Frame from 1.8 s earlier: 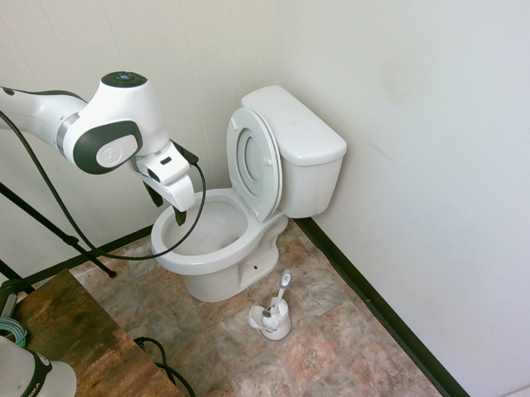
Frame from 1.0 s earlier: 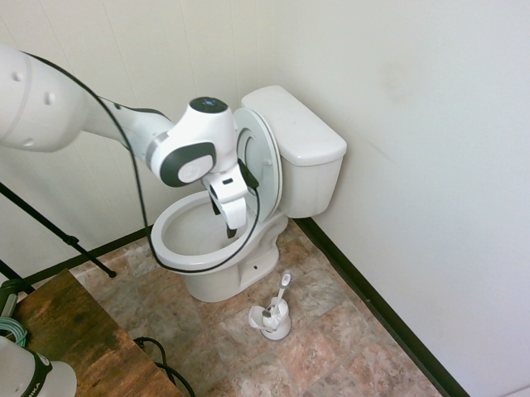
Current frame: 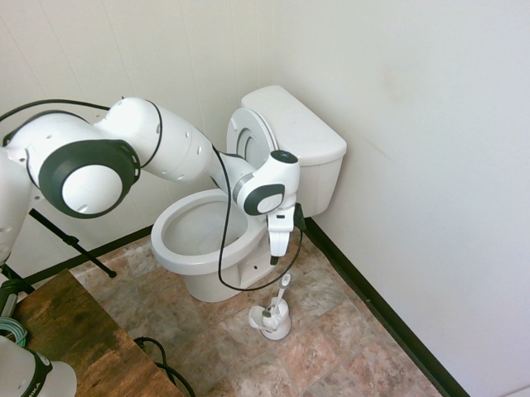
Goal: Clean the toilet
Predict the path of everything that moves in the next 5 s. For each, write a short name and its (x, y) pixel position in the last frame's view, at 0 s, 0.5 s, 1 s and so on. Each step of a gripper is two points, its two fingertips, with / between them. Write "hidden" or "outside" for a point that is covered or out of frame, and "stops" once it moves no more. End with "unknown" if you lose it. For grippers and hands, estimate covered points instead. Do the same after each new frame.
white toilet brush: (276, 303) (276, 303) (276, 303) (276, 303) (276, 303) (276, 302) (276, 303) (274, 304) (275, 302) (270, 289) (240, 245)
robot gripper: (273, 265)/(270, 243) (281, 280)/(279, 258) (282, 286)/(281, 265) (283, 290)/(283, 270) (284, 287)/(286, 271) (286, 283)/(287, 274) (286, 283)/(287, 277) (281, 286)/(281, 281) (277, 284)/(277, 279) (266, 269)/(265, 263) (228, 214)/(225, 209)

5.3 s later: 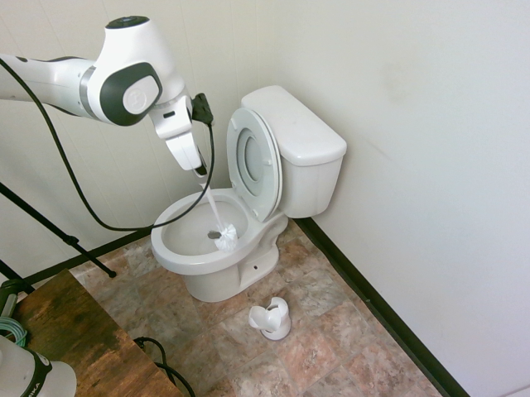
white toilet brush: (219, 215) (204, 194) (201, 182) (205, 185) (214, 197) (220, 199) (219, 202) (214, 211) (210, 218) (210, 231) (215, 220)
robot gripper: (203, 175)/(200, 171) (188, 156)/(185, 152) (186, 146)/(183, 143) (194, 151)/(191, 147) (209, 165)/(205, 161) (216, 168)/(213, 164) (214, 171)/(211, 168) (202, 182)/(199, 178) (194, 198)/(192, 194) (199, 218)/(198, 214) (207, 201)/(205, 197)

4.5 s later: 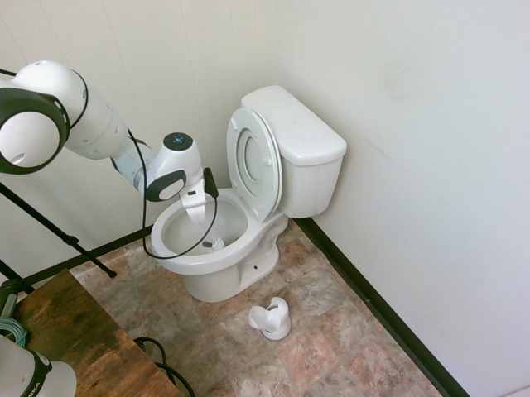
white toilet brush: (210, 232) (215, 219) (221, 206) (222, 200) (215, 198) (221, 217) (234, 256) (252, 278) (266, 288) (270, 296) (271, 300)
robot gripper: (200, 219)/(198, 215) (208, 200)/(206, 196) (216, 181)/(214, 177) (216, 173)/(213, 169) (204, 165)/(201, 161) (208, 182)/(206, 177) (228, 225)/(227, 219) (249, 248)/(249, 242) (265, 262)/(265, 256) (270, 270)/(271, 264) (275, 276)/(276, 268)

